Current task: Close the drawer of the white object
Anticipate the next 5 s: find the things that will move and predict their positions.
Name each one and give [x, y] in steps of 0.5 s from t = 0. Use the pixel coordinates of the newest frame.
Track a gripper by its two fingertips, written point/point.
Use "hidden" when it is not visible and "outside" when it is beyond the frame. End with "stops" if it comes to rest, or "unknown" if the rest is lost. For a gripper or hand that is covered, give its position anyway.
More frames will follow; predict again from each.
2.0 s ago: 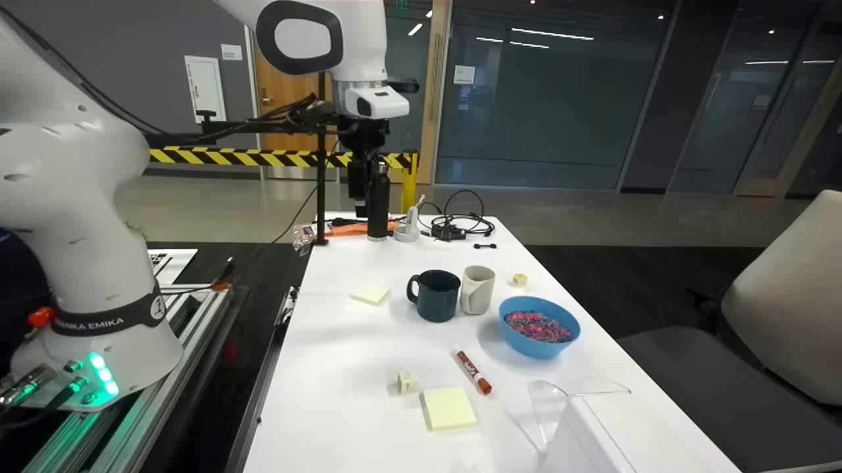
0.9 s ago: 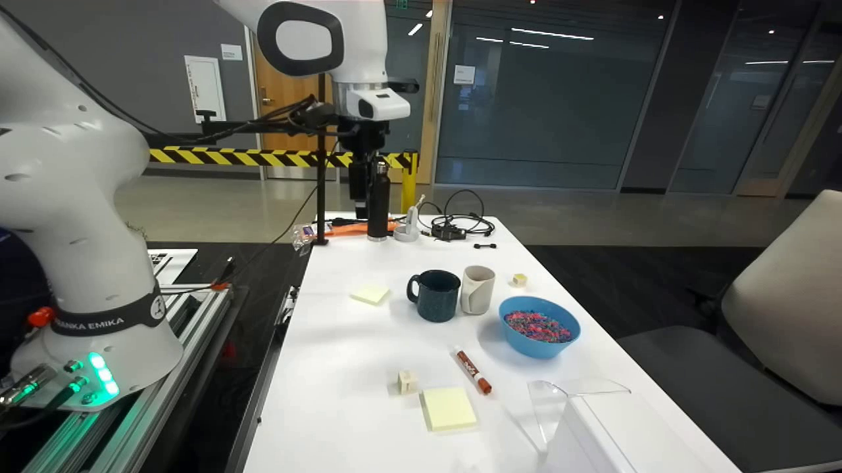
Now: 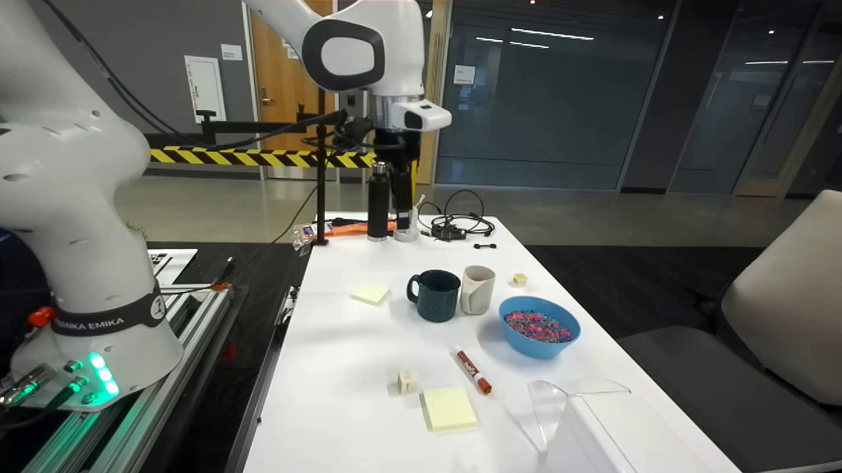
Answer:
gripper: [404, 228]/[400, 210] [428, 230]/[422, 211] [415, 238]/[408, 219] [418, 252]/[405, 232] [443, 256]/[429, 236] [470, 264]/[455, 242] [493, 273]/[476, 251] [507, 278]/[489, 255] [505, 281]/[486, 258] [511, 291]/[488, 268] [529, 304]/[505, 280]

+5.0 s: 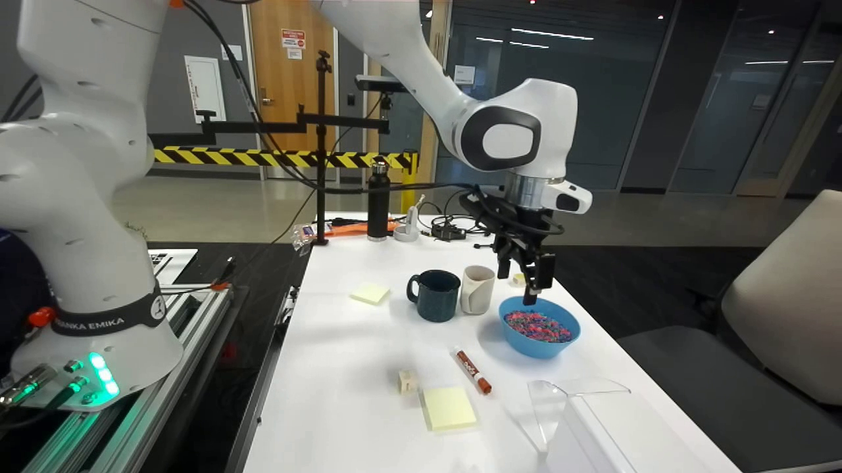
gripper: [529, 304]/[505, 280] [544, 318]/[517, 293] [548, 329]/[521, 303] [553, 336]/[526, 310] [571, 349]/[542, 321] [571, 361]/[543, 332] [584, 372]/[552, 344] [588, 372]/[554, 348] [586, 373]/[552, 350] [585, 376]/[551, 354] [580, 380]/[546, 358]

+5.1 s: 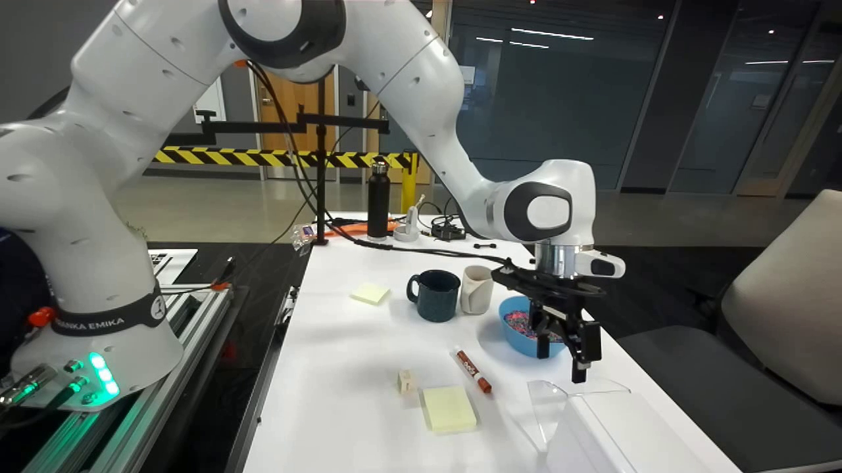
clear plastic drawer: [575, 424] [575, 424] [575, 424] [575, 424] [575, 424] [575, 424] [575, 425] [580, 427] [594, 432] [605, 434] [611, 435]
white plastic box: [613, 449] [613, 449] [613, 449] [613, 449] [613, 449] [613, 449] [613, 450] [618, 452] [629, 457] [640, 459] [645, 460]
gripper: [579, 381]/[545, 359] [580, 390]/[546, 368] [577, 393]/[543, 371] [575, 395]/[541, 373] [577, 400]/[543, 379] [573, 401]/[539, 380] [569, 408]/[535, 387] [565, 410]/[546, 399] [571, 405]/[565, 402] [585, 404]/[581, 402] [590, 406]/[586, 404]

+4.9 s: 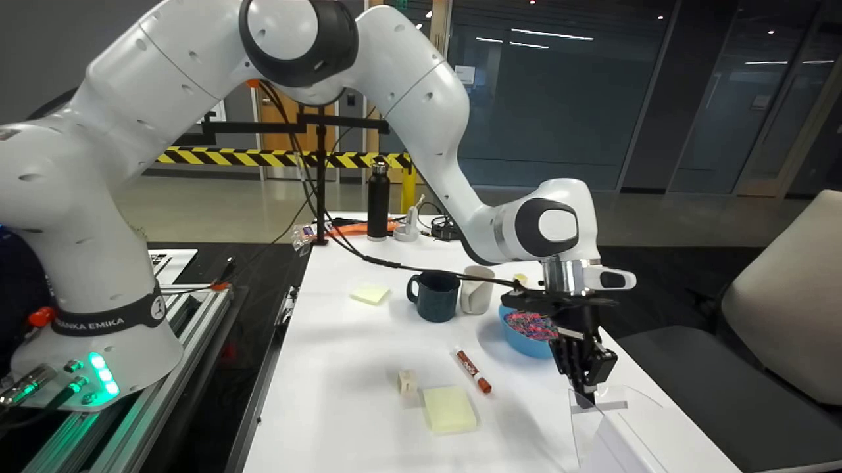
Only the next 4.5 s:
white plastic box: [645, 460] [648, 462] [646, 462] [630, 452] stops
gripper: [589, 406]/[586, 404] [594, 410]/[590, 408] [597, 414]/[593, 411] [590, 400]/[588, 397] [590, 397]/[588, 394] [599, 396]/[589, 380] [620, 362]/[597, 334] [622, 330]/[598, 303] [594, 311]/[568, 285] [550, 300]/[529, 276]

